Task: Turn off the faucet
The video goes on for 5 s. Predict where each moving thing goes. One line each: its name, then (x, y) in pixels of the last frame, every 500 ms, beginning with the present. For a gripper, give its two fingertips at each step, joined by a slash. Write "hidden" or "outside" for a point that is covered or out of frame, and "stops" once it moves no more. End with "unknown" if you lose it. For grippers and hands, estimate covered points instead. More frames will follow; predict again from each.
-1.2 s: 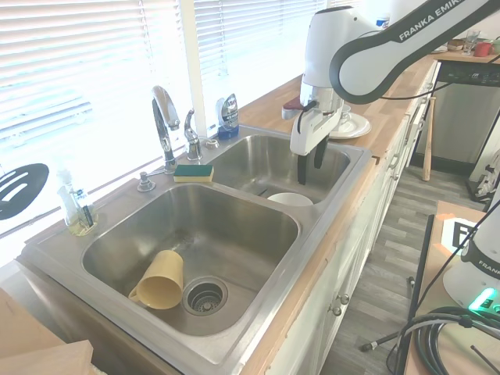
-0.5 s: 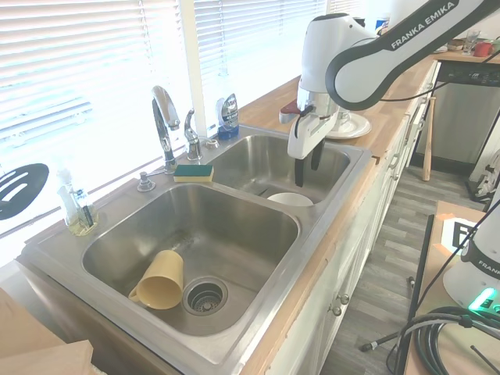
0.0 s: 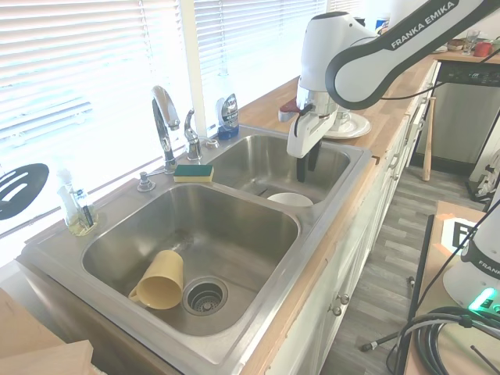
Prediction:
white gripper with black fingers: (302, 181)/(311, 170) (303, 177)/(308, 173) (292, 164)/(295, 162) (238, 137)/(241, 135) (203, 115)/(206, 114) (187, 106)/(190, 105) (185, 111)/(188, 109) (191, 121)/(193, 119) (195, 126)/(197, 125) (205, 129)/(207, 127) (234, 144)/(237, 142)

